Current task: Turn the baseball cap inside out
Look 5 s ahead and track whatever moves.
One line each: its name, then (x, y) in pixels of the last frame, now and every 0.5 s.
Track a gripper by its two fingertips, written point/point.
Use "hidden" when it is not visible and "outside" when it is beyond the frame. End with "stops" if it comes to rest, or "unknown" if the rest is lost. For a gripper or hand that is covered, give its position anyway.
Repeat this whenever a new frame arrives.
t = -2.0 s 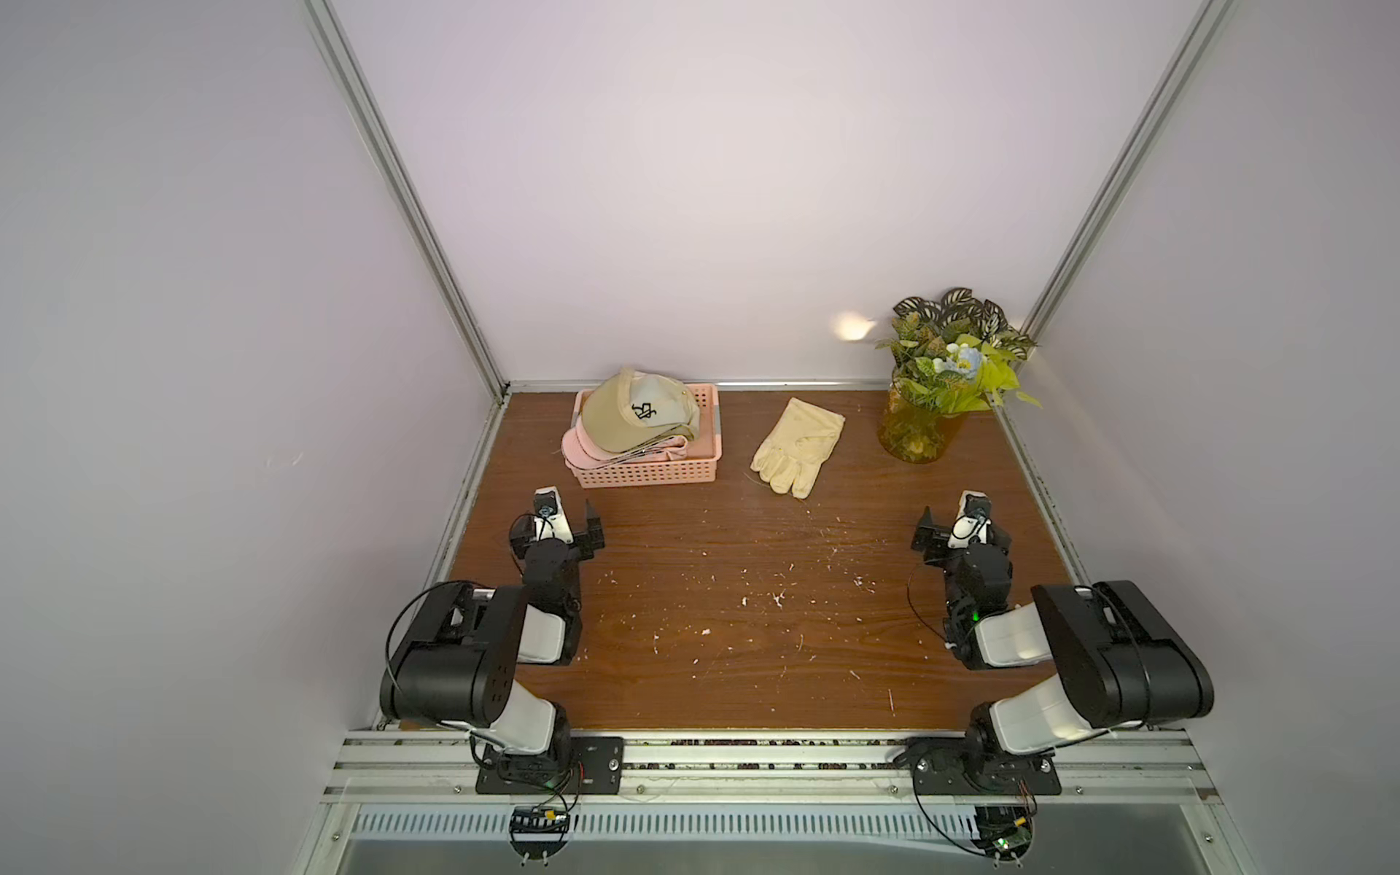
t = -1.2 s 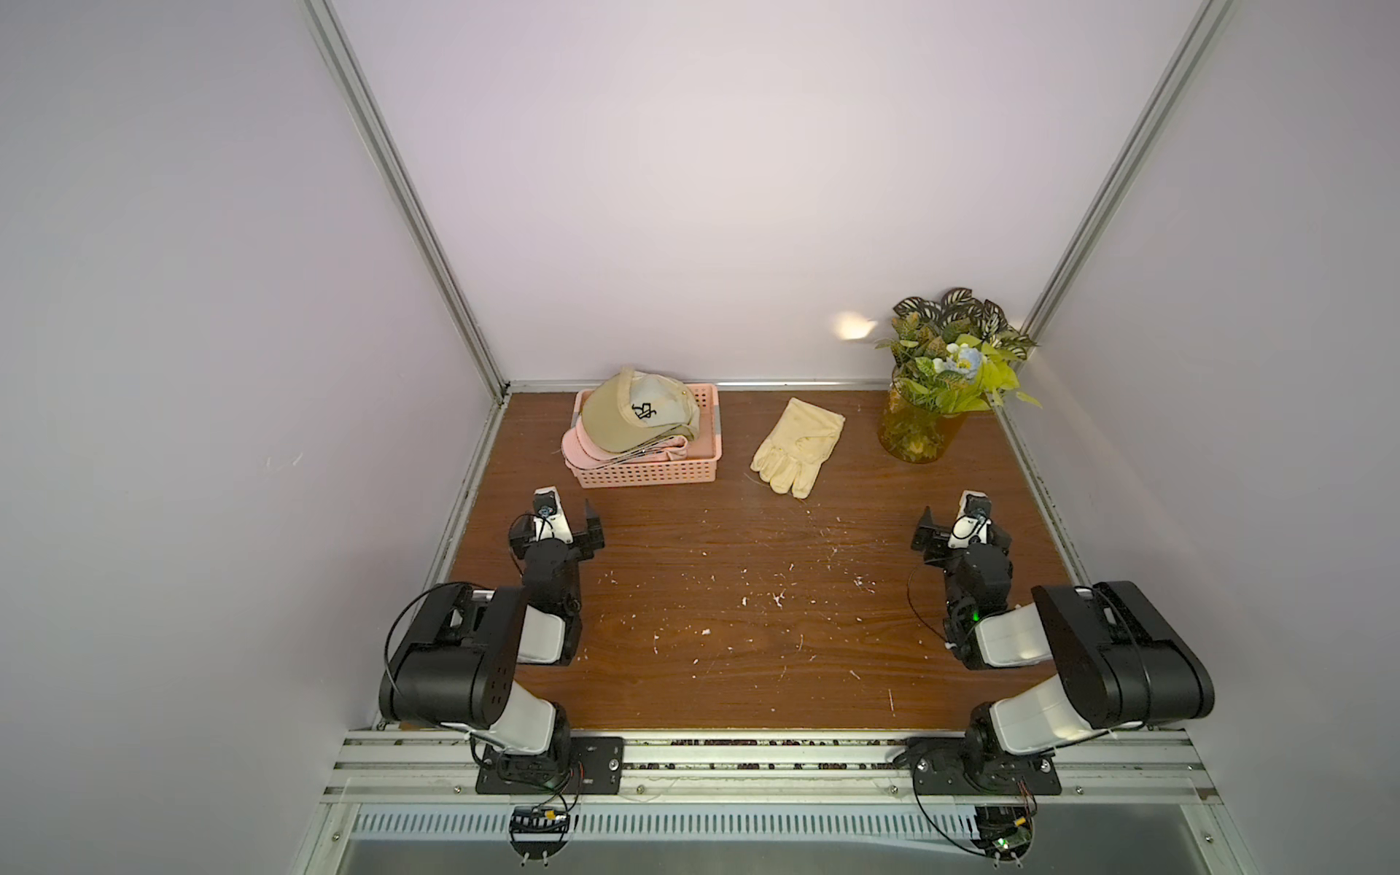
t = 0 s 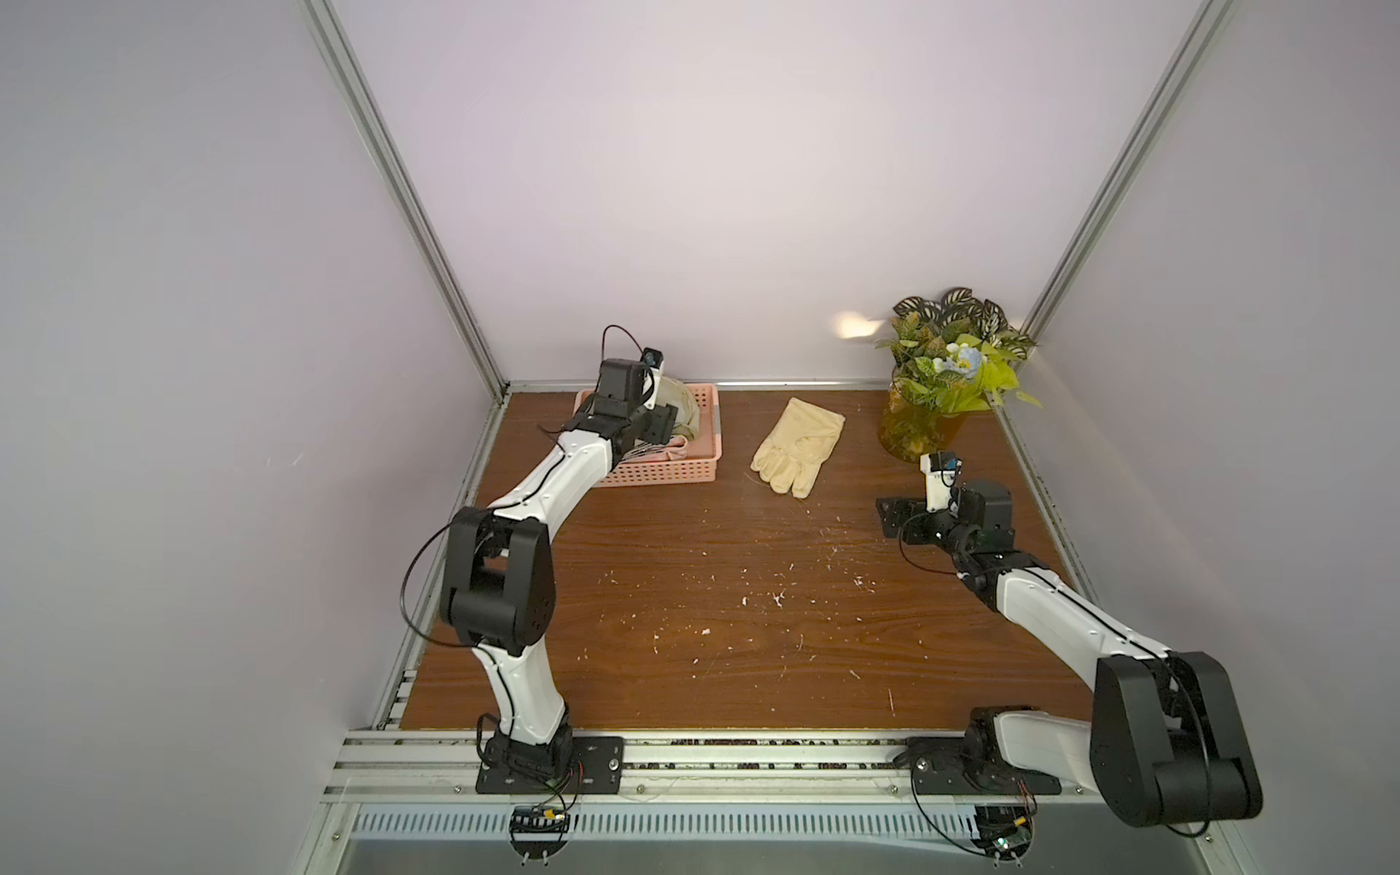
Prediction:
beige baseball cap with black logo: (639, 409) (639, 407) (639, 407) (643, 403) (652, 382) (740, 448) (775, 521) (789, 539) (788, 535) (790, 519) (789, 532)
robot's left gripper: (630, 402)/(669, 414) (663, 413)/(691, 429) (668, 421)/(684, 430) (675, 418)/(677, 419) (668, 363)/(670, 364) (754, 416)/(756, 417) (792, 499)/(793, 500) (805, 508)/(806, 510) (791, 494)/(821, 527) (724, 523)/(766, 561) (739, 528)/(758, 545)
robot's right gripper: (877, 501)/(923, 499) (874, 505)/(920, 503) (874, 507)/(919, 505) (874, 508)/(919, 507) (871, 494)/(914, 490) (844, 495)/(881, 472) (822, 514)/(859, 479) (807, 534)/(837, 500) (813, 524)/(815, 523) (804, 510)/(806, 508) (796, 522)/(798, 521)

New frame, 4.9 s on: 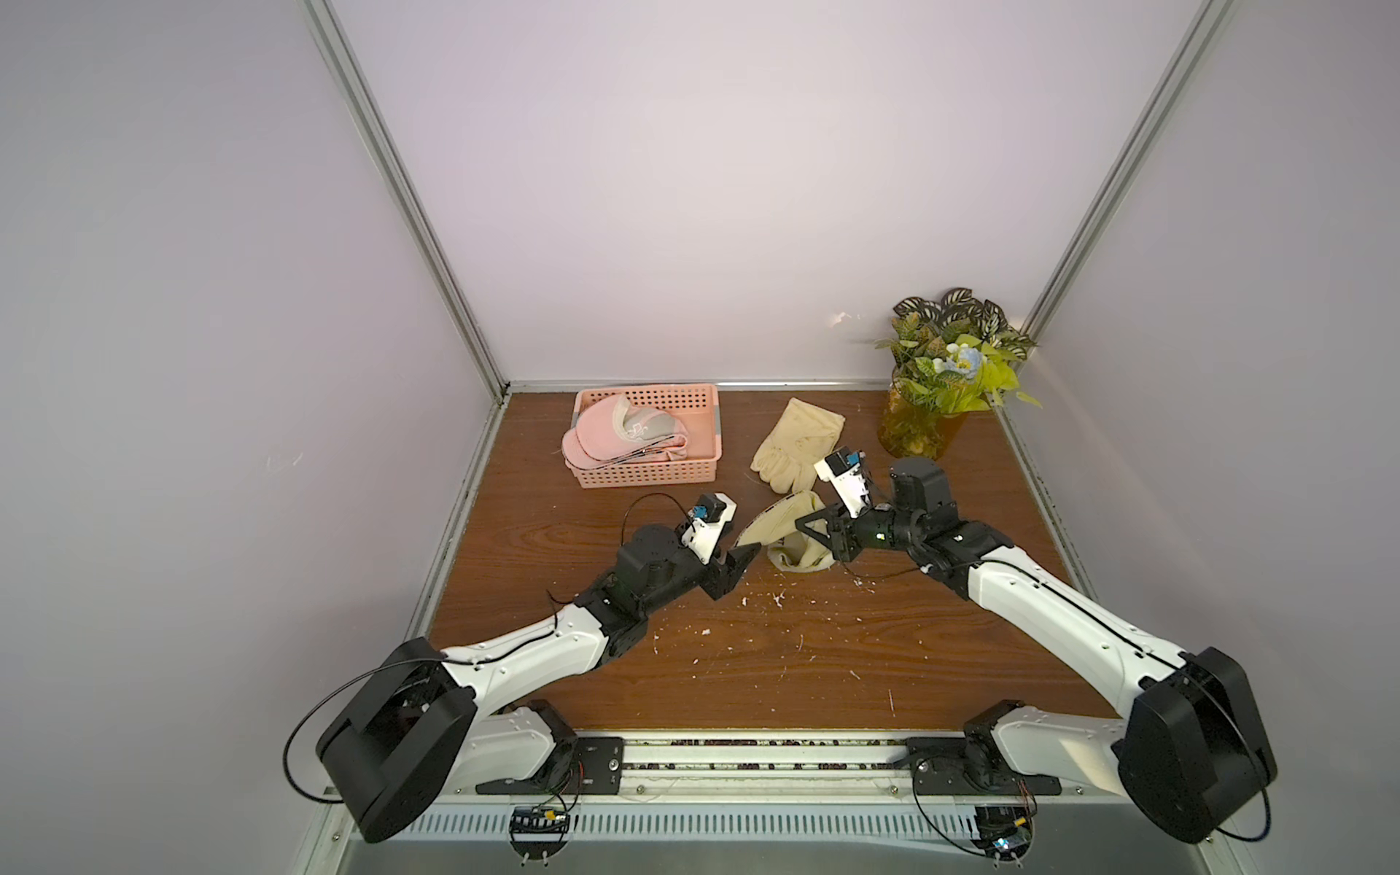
beige baseball cap with black logo: (790, 532) (786, 533) (783, 535) (787, 551) (787, 549) (782, 551) (778, 549) (776, 547) (773, 545) (759, 538) (760, 515)
robot's left gripper: (735, 525)/(759, 547) (750, 549)/(752, 551) (742, 550)/(744, 551) (752, 558)/(754, 558) (747, 550)/(749, 551) (747, 549)/(749, 549) (749, 549)/(751, 549) (746, 547)/(748, 548) (725, 537)/(727, 537) (719, 537)/(722, 537) (723, 517)/(724, 515)
robot's right gripper: (797, 521)/(798, 520) (796, 525)/(809, 515) (846, 511)/(876, 504) (833, 510)/(871, 496) (816, 531)/(843, 512) (797, 550)/(820, 534) (793, 541)/(821, 525) (789, 542)/(794, 539) (790, 545)/(791, 543) (812, 523)/(827, 512) (788, 583)/(808, 540)

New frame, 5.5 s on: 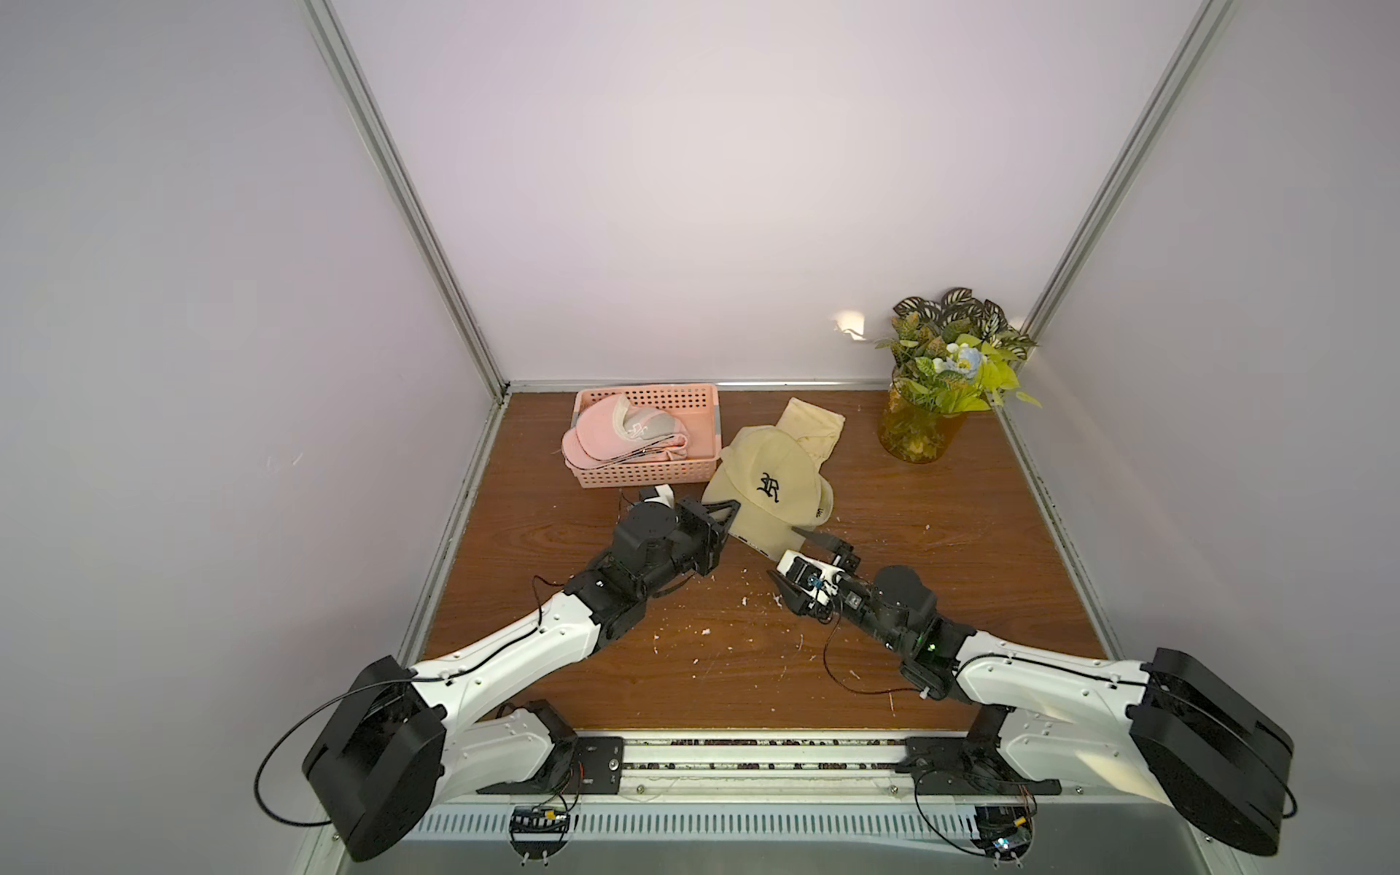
beige baseball cap with black logo: (768, 488) (774, 505) (780, 506) (774, 527) (767, 546) (759, 537) (755, 529) (763, 524) (766, 518) (760, 506) (752, 500)
robot's left gripper: (737, 509)/(738, 506) (748, 520)/(757, 486) (704, 477)/(755, 485) (723, 497)/(757, 526) (750, 521)/(752, 523) (742, 517)/(745, 520) (736, 508)/(739, 511) (738, 498)/(740, 500) (740, 489)/(743, 492) (736, 483)/(739, 484) (711, 475)/(714, 476)
robot's right gripper: (769, 569)/(793, 528) (797, 527)/(799, 525) (811, 503)/(813, 501) (799, 534)/(800, 533) (794, 530)/(799, 519) (791, 552)/(801, 530) (786, 568)/(791, 546) (785, 582)/(785, 568) (793, 555)/(793, 554) (813, 498)/(814, 497) (802, 526)/(814, 521)

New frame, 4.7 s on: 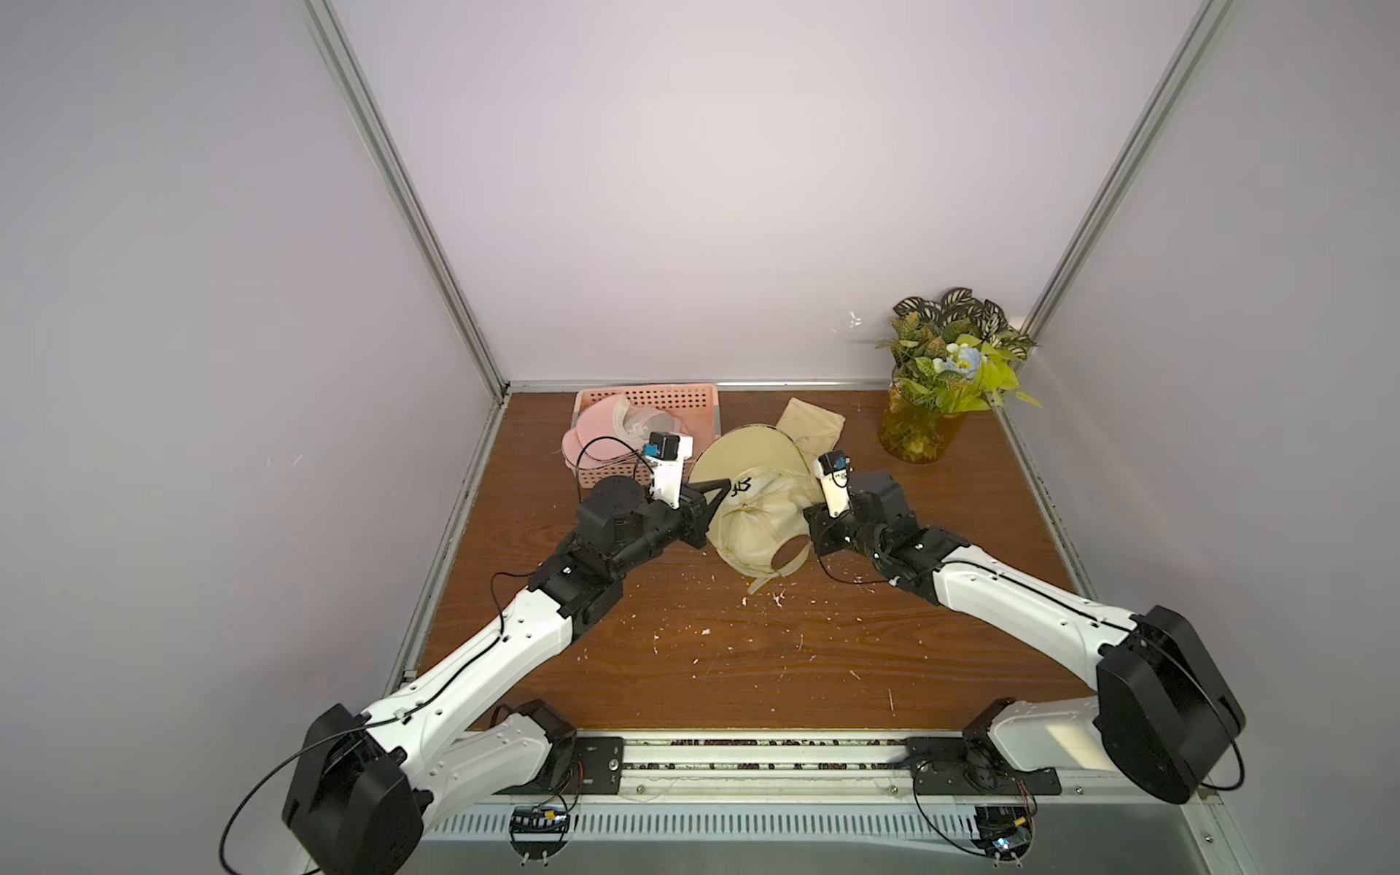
beige baseball cap with black logo: (757, 501) (748, 499) (766, 525) (777, 522) (784, 518) (780, 515) (785, 518) (785, 514) (781, 525) stops
robot's left gripper: (724, 481)/(727, 482) (714, 479)/(717, 480) (735, 502)/(738, 502) (749, 499)/(751, 499) stops
robot's right gripper: (806, 510)/(811, 509) (804, 529)/(829, 517) (793, 524)/(812, 508) (764, 521)/(779, 508) (752, 531)/(772, 515) (763, 532)/(775, 521) (767, 503)/(769, 501) (757, 503)/(763, 499) (808, 502)/(811, 501) (794, 539)/(799, 535) (774, 563)/(779, 558)

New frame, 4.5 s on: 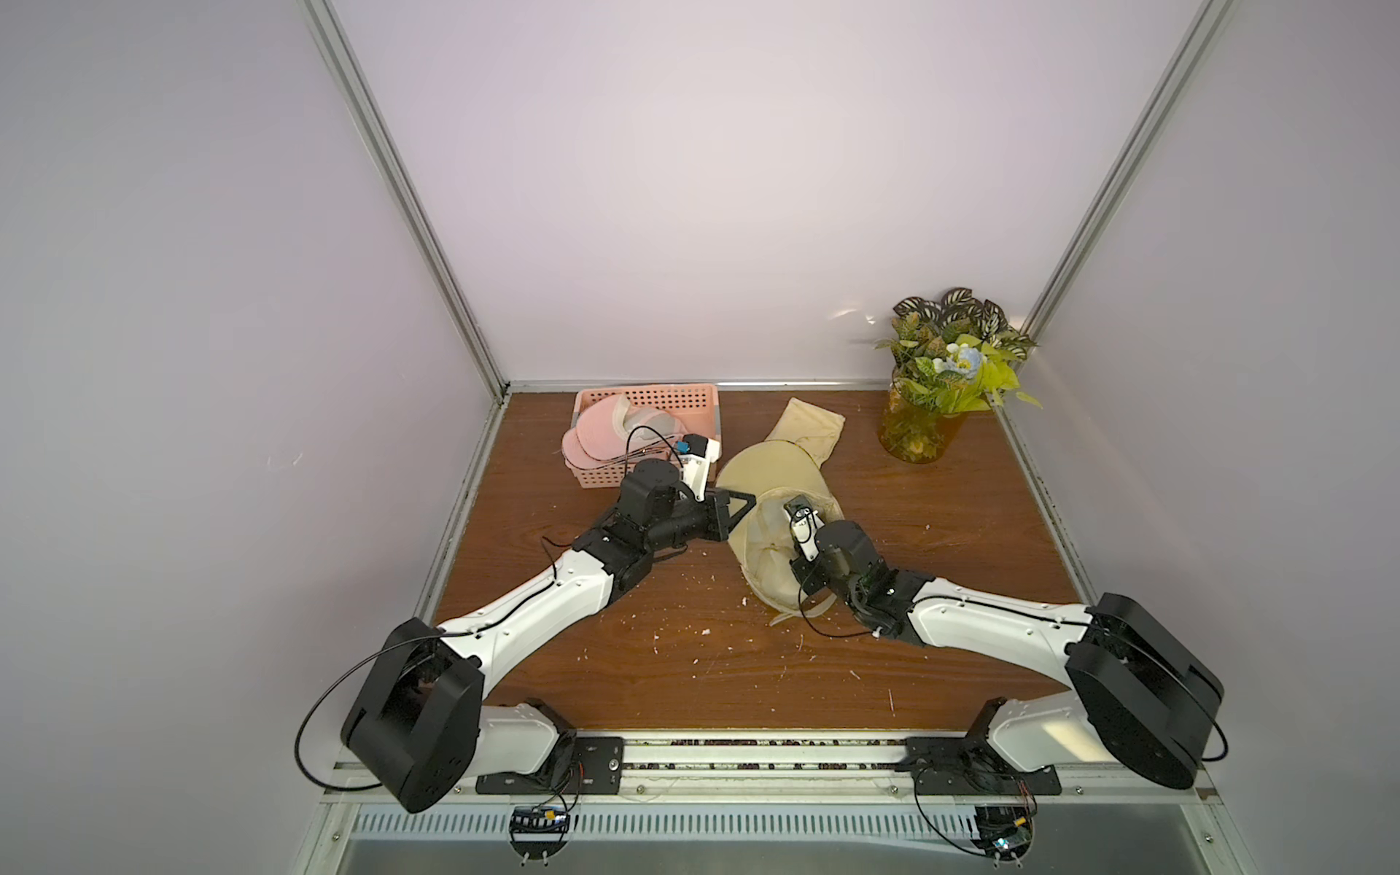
beige baseball cap with black logo: (781, 527) (781, 524) (781, 522) (778, 510) (773, 493) (768, 475) (766, 467) (766, 464) (767, 469) (764, 495) (724, 535)
robot's left gripper: (752, 501)/(754, 501) (756, 494)/(758, 494) (752, 495)/(755, 496) (751, 494)/(754, 494) (737, 460)/(740, 461) (733, 458)/(736, 461) (737, 467)/(740, 469) (742, 473)/(744, 476) (737, 469)/(764, 512) (680, 485)/(727, 531) (648, 489)/(697, 495)
robot's right gripper: (794, 539)/(799, 535) (774, 563)/(779, 558) (788, 535)/(804, 524) (785, 560)/(809, 541) (798, 492)/(827, 480) (815, 454)/(828, 465) (816, 449)/(818, 465) (816, 453)/(817, 468) (816, 461)/(817, 463) (817, 469)/(819, 470) (748, 521)/(749, 520)

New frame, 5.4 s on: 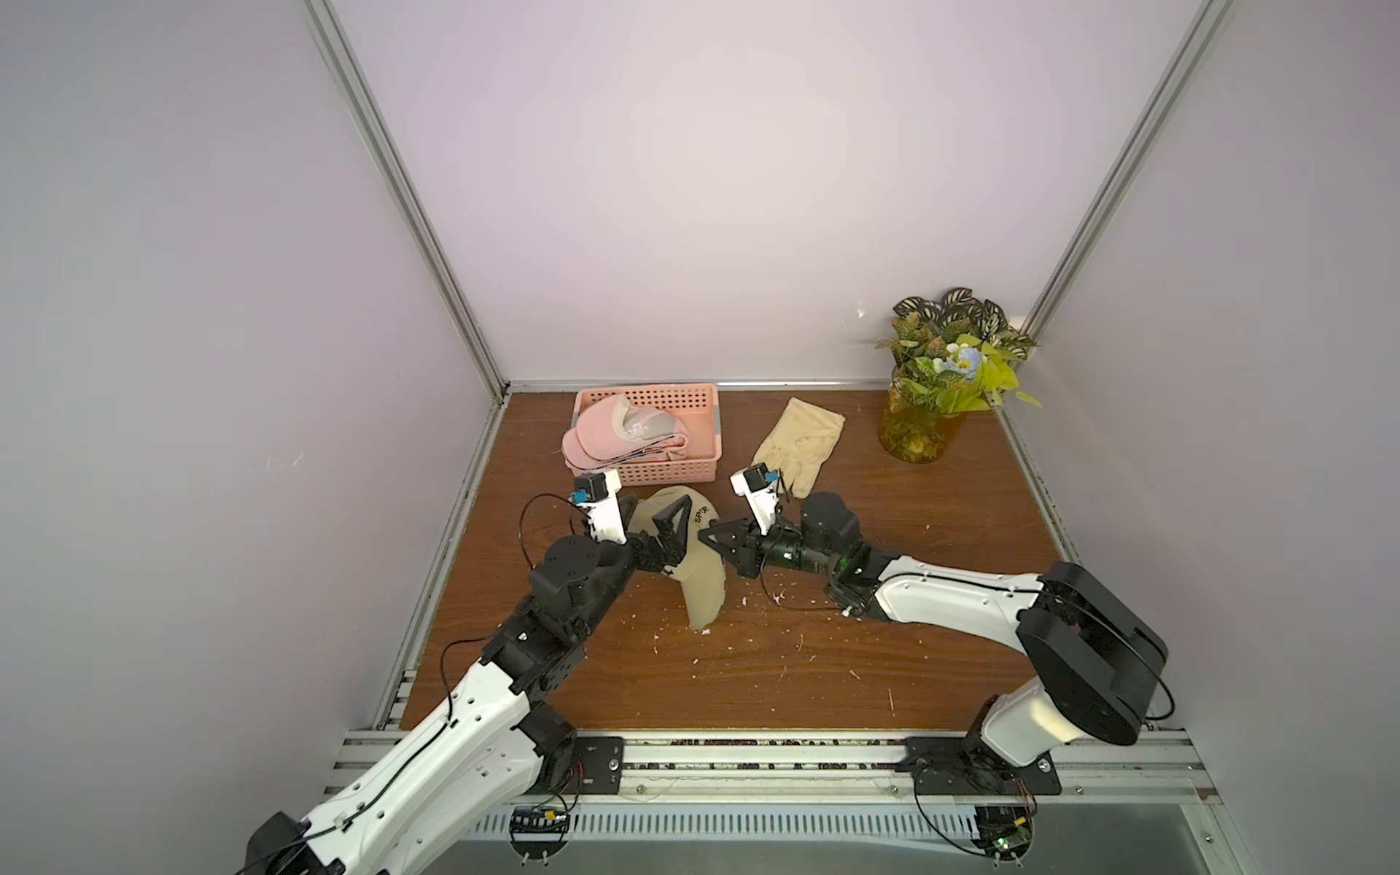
beige baseball cap with black logo: (680, 549) (674, 560) (683, 567) (670, 580) (660, 581) stops
pink baseball cap: (621, 429) (621, 429) (621, 429) (621, 429) (621, 429) (621, 429) (621, 429) (621, 429) (621, 425) (629, 401) (641, 372)
robot's left gripper: (638, 497)/(688, 500) (637, 500)/(687, 501) (641, 502)/(691, 502) (643, 503)/(692, 504) (635, 488)/(691, 489) (636, 443)/(675, 454) (648, 427)/(682, 443) (654, 430)/(678, 444) (663, 430)/(665, 431) (644, 378)/(646, 379) (712, 356)/(715, 358)
robot's right gripper: (700, 534)/(701, 532) (695, 547)/(696, 546) (724, 556)/(730, 553) (695, 585)/(715, 572) (704, 570)/(732, 554) (782, 531)/(813, 521) (793, 539)/(823, 530) (789, 549)/(819, 540) (787, 551)/(816, 542) (787, 547)/(816, 539) (802, 518)/(834, 506)

